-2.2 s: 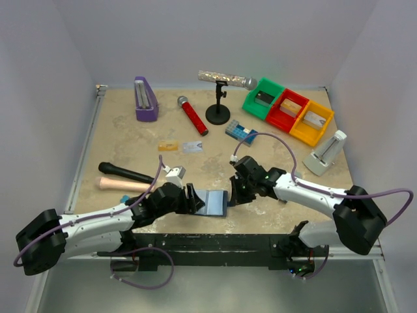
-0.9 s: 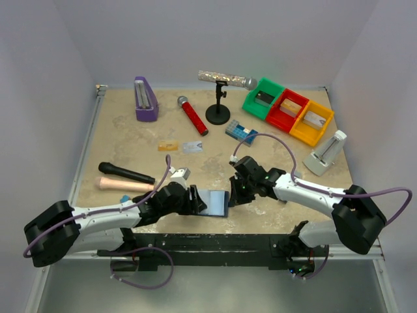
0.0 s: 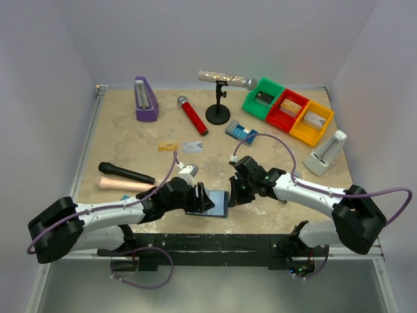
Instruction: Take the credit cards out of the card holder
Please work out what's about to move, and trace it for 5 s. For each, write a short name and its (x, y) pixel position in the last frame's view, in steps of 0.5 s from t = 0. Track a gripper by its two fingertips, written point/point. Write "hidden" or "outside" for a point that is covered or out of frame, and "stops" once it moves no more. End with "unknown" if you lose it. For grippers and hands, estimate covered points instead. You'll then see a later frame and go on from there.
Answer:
robot's left gripper: (205, 204)/(215, 205) (216, 207)/(225, 208) (217, 199)/(226, 201) (195, 180)/(203, 181) (185, 196)/(189, 196) (189, 197)/(192, 197) (191, 199)/(194, 199) (191, 202)/(194, 201) stops
robot's right gripper: (231, 204)/(231, 204) (230, 205)/(235, 204) (239, 200)/(252, 198) (225, 197)/(233, 194) (199, 198)/(205, 198) (199, 203)/(204, 204) (200, 205)/(206, 206) (200, 205)/(206, 205) (200, 204)/(206, 206) stops

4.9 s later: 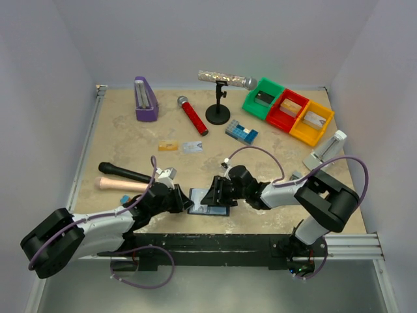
silver credit card: (201, 202) (201, 201) (202, 201) (203, 201) (204, 201) (205, 201) (207, 201) (209, 202) (210, 202) (218, 201) (225, 195)
robot's right gripper: (201, 202)/(207, 204) (200, 199)/(205, 201) (198, 202)/(203, 204) (199, 202)/(204, 204) (201, 203)/(205, 205) (201, 203)/(206, 204) (204, 203)/(208, 205) (208, 203)/(211, 204) (211, 204)/(212, 204) (216, 203)/(216, 203) (232, 200)/(232, 200)

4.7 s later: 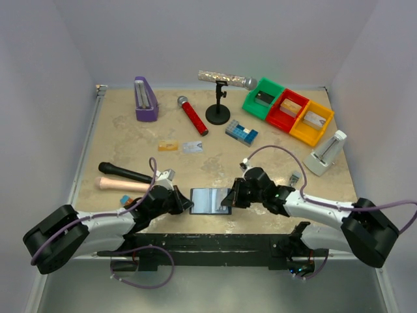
silver credit card: (222, 200) (227, 191) (226, 224) (224, 227) (221, 224) (208, 203) (196, 183) (189, 169) (193, 167) (195, 164) (195, 161)
robot's left gripper: (193, 203)/(193, 203) (192, 197)/(200, 197) (200, 198)/(203, 208) (211, 214)/(210, 223) (213, 221)/(213, 223) (209, 216)/(209, 216) (189, 178)/(189, 178) (186, 171)/(186, 171) (190, 168)/(190, 168) (190, 165)/(190, 165) (190, 162)/(190, 161)
robot's right gripper: (222, 203)/(222, 203) (231, 197)/(231, 197) (233, 227)/(233, 227) (229, 229)/(229, 229) (228, 229)/(228, 229) (227, 222)/(230, 211) (237, 203)/(245, 195) (234, 206)/(243, 198) stops

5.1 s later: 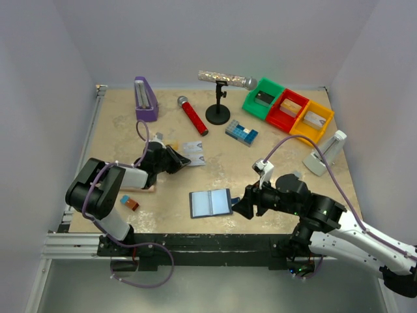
robot's left gripper: (189, 162)/(190, 161) (187, 164)/(189, 161) (183, 161)/(186, 158) (174, 156)/(179, 152) (189, 201)/(196, 200) (188, 204)/(195, 203) (191, 204)/(198, 203) (195, 205)/(202, 204) stops
robot's right gripper: (232, 207)/(241, 200) (232, 207)/(241, 199) (233, 207)/(242, 200) (233, 207)/(248, 199) (233, 202)/(248, 200) (235, 202)/(242, 202) (236, 200)/(236, 200) (236, 207)/(236, 207) stops

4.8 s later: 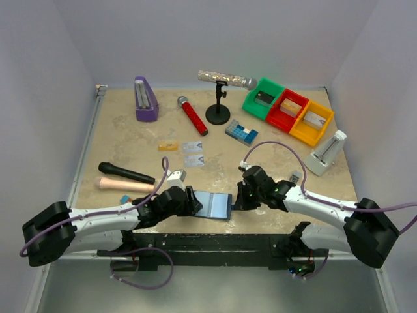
robot's left gripper: (194, 206)/(203, 205) (198, 207)/(206, 207) (202, 208)/(210, 208) (203, 208)/(211, 208) (213, 201)/(221, 201) (210, 199)/(218, 200) (209, 202)/(218, 204) (213, 201)/(222, 205) (215, 203)/(224, 206) (214, 203)/(222, 206) (210, 199)/(218, 202)

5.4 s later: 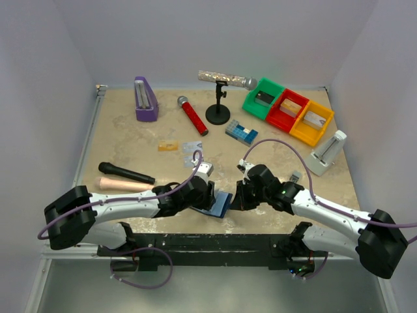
dark blue card holder: (210, 203) (211, 203) (211, 203) (211, 203) (211, 203) (211, 203) (214, 204) (217, 206) stops
robot's left gripper: (207, 197)/(216, 200) (200, 196)/(211, 199) (198, 197)/(209, 200) (203, 192)/(214, 196) (205, 194)/(215, 199) (208, 195)/(218, 199) (200, 197)/(208, 199) (193, 196)/(202, 199) (196, 195)/(201, 196) (199, 199)/(202, 200) (199, 201)/(202, 201)
robot's right gripper: (232, 207)/(232, 207) (232, 208)/(232, 208) (232, 208)/(232, 208) (232, 208)/(232, 208) (232, 208)/(232, 208) (232, 208)/(232, 208) (237, 208)/(237, 208) (241, 204)/(251, 203) (221, 199)/(226, 199) (212, 202)/(218, 202) (210, 205)/(217, 205)

